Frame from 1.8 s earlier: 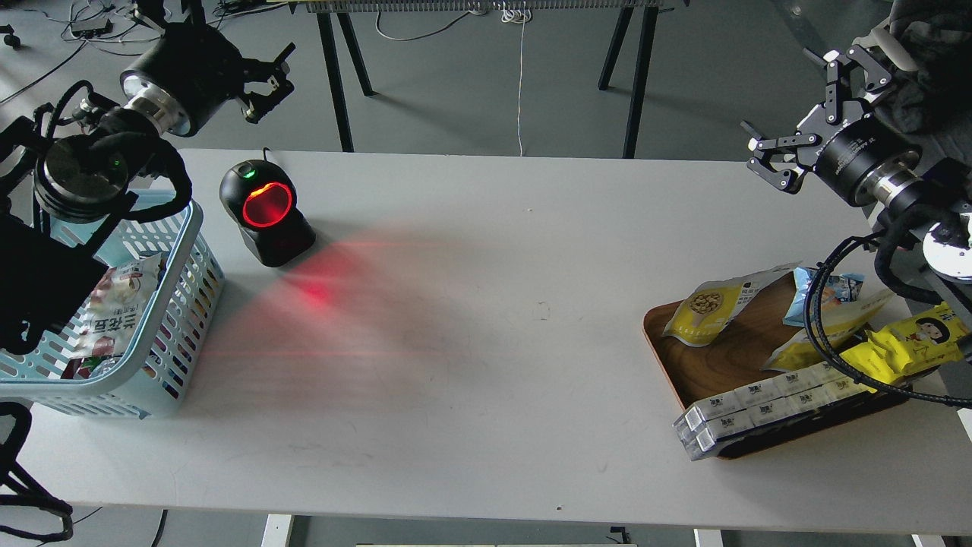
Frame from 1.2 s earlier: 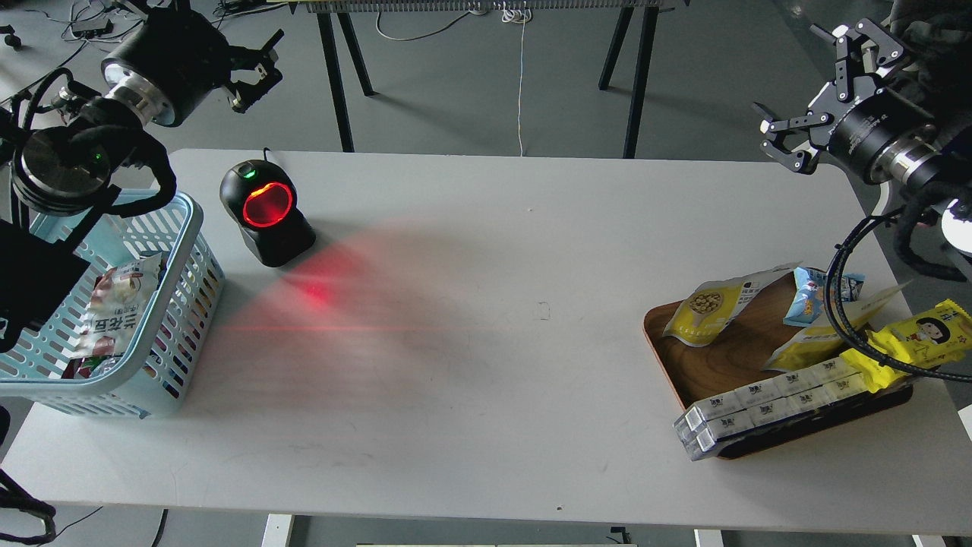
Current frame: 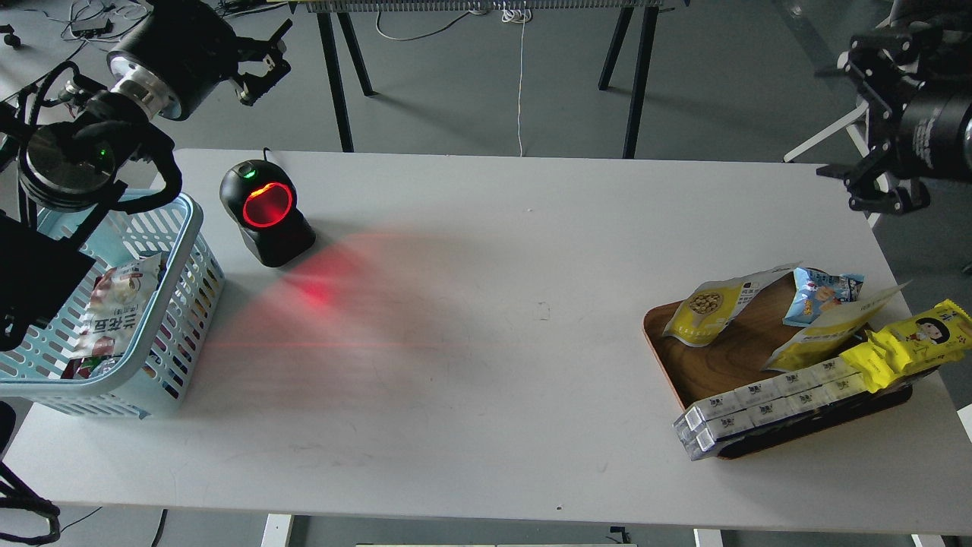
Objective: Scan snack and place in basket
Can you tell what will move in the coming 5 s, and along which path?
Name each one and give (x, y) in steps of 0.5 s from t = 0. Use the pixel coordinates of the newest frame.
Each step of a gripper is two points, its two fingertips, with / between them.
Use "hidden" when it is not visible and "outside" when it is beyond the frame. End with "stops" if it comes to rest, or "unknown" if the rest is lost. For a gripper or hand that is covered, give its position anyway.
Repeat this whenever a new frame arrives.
yellow and white snack pouch: (726, 304) (726, 304) (726, 304) (726, 304) (725, 305) (717, 294) (644, 258) (519, 278) (458, 298) (453, 290) (460, 282)
robot's right gripper: (821, 73)/(820, 161) (763, 178)/(780, 251) (747, 193)/(765, 263) (732, 238)/(747, 285) (738, 280)/(738, 280) (733, 262)/(733, 262) (665, 203)/(665, 203) (534, 225)/(534, 225) (460, 259)/(460, 259) (456, 238)/(465, 271) (457, 185)/(476, 255)

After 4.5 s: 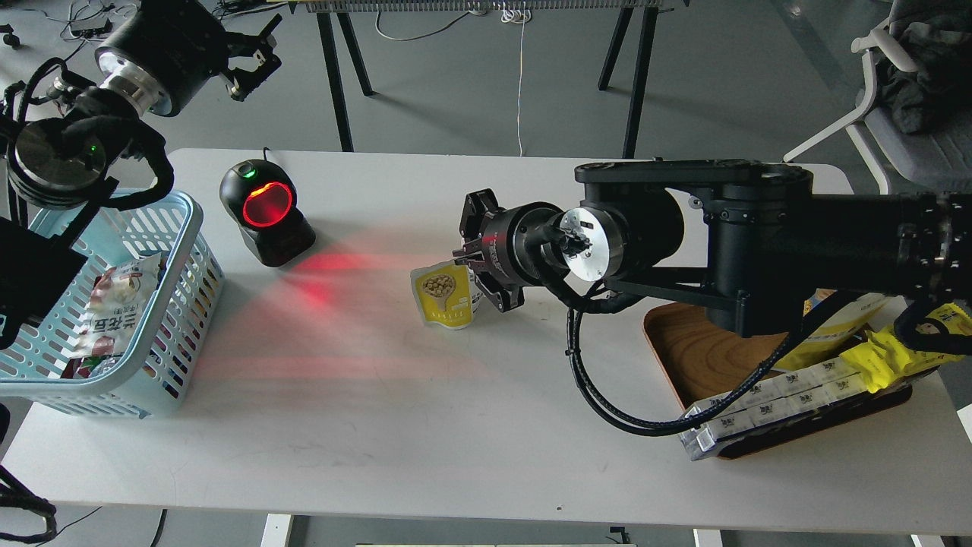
yellow and white snack pouch: (453, 290) (460, 282) (462, 280) (462, 280) (462, 280) (462, 280) (462, 280) (462, 280) (463, 278) (433, 253) (394, 229)
robot's left gripper: outside/(286, 32) outside/(282, 33) outside outside (319, 62)/(255, 54) (421, 197)/(374, 136) (457, 247)/(417, 188) (469, 266)/(442, 230) (449, 254)/(448, 254) (419, 196)/(419, 196) (341, 185)/(341, 185)
robot's right gripper: (456, 239)/(465, 270) (455, 188)/(475, 258) outside/(632, 56) outside/(790, 5) outside/(831, 49) (892, 10)/(817, 65) (827, 55)/(767, 111) (820, 55)/(761, 112) (819, 55)/(760, 112) (815, 47)/(757, 107) (805, 44)/(750, 105)

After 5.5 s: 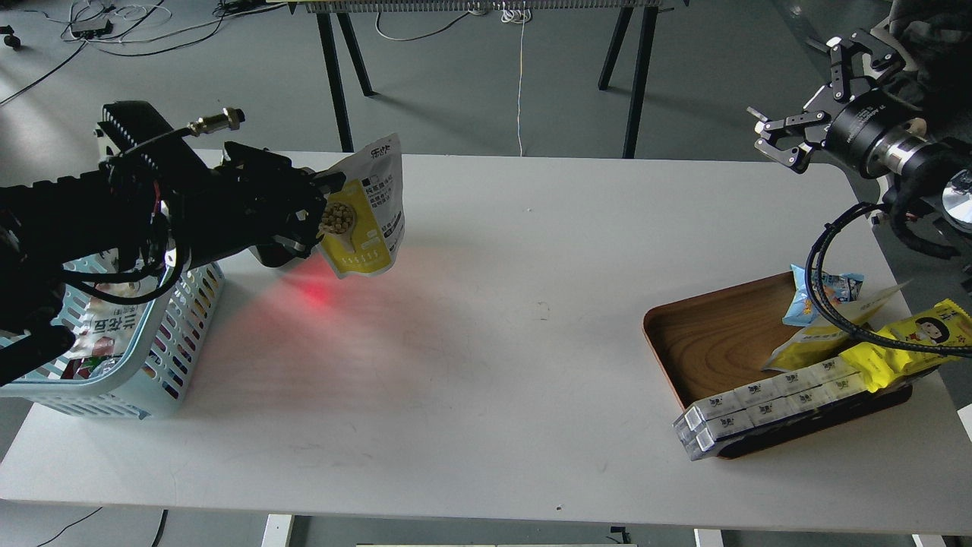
yellow and white snack pouch: (360, 208) (347, 219) (375, 212) (374, 209) (361, 208) (333, 212) (311, 228) (307, 215) (204, 154) (79, 132) (37, 205)
robot's left gripper: (329, 180)/(329, 180) (316, 193)/(316, 193) (342, 184)/(342, 184) (335, 189)/(335, 189) (322, 188)/(322, 188) (291, 190)/(291, 190) (278, 213)/(278, 213) (277, 191)/(277, 191) (172, 116)/(172, 116) outside outside
robot's right gripper: (803, 47)/(749, 109) (802, 48)/(748, 110) (802, 51)/(749, 113) (802, 55)/(749, 117) (801, 56)/(749, 118) (802, 57)/(749, 119) (801, 58)/(748, 119) (799, 58)/(746, 120) (792, 61)/(740, 122) stops

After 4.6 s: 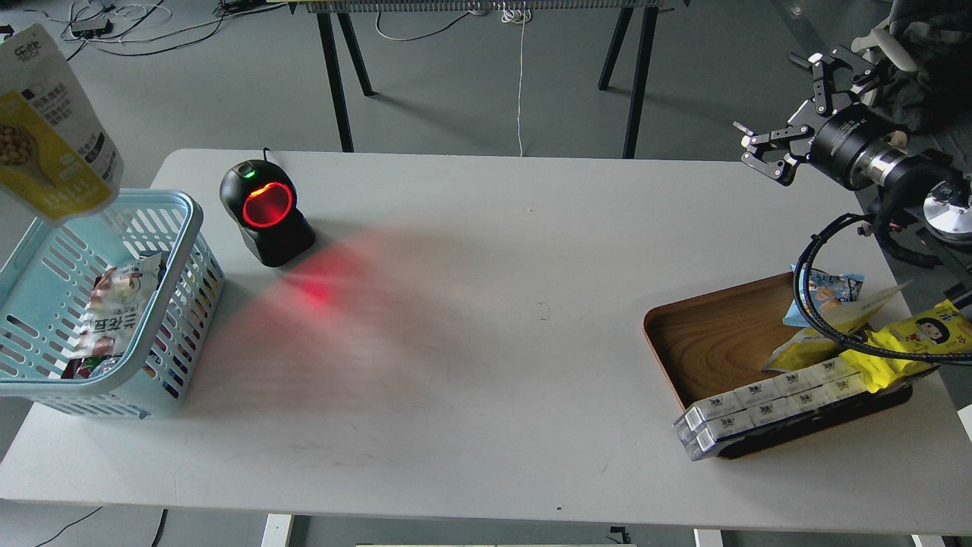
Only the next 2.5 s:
yellow and white snack pouch: (49, 129) (33, 228) (45, 292) (46, 317) stops
robot's left gripper: outside outside (1, 271)/outside outside outside outside
robot's right gripper: (787, 61)/(735, 122) (787, 61)/(736, 122) (779, 65)/(729, 125) (778, 63)/(728, 124) (767, 38)/(714, 102) (782, 8)/(721, 74)

